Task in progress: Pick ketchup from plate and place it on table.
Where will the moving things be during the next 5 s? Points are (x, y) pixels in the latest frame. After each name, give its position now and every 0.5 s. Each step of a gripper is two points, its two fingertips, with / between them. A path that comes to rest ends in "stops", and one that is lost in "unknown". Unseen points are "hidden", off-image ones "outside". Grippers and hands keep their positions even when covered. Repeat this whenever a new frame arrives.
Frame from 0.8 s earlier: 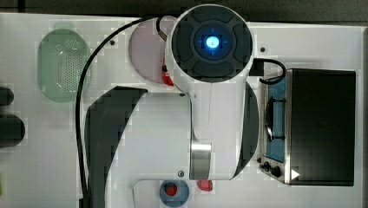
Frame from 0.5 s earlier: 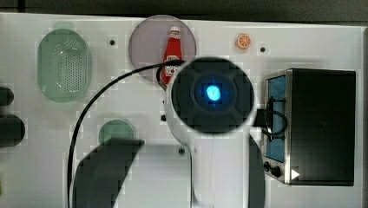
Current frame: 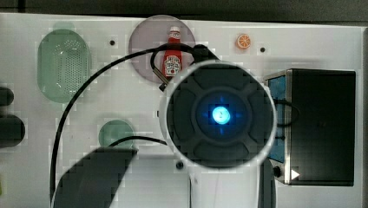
red ketchup bottle: (173, 58) hidden hidden hidden hidden hidden (172, 55) (172, 54) (171, 53) (174, 42) (190, 82)
gripper: (209, 126)/(178, 95) (205, 105)/(173, 86) (196, 97)/(169, 83) (190, 79)/(163, 71) (190, 70)/(165, 67) (187, 68)/(163, 65) (184, 68)/(162, 66) (181, 68)/(164, 66) (182, 68)/(165, 66) (190, 60)/(167, 57) (209, 97)/(185, 91)

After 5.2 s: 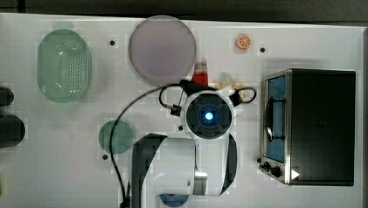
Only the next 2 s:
red ketchup bottle: (197, 101) (195, 114) hidden hidden hidden
gripper: (208, 122)/(187, 115) (203, 136)/(186, 129) (205, 130)/(184, 121) (206, 128)/(184, 116) (205, 107)/(176, 83)

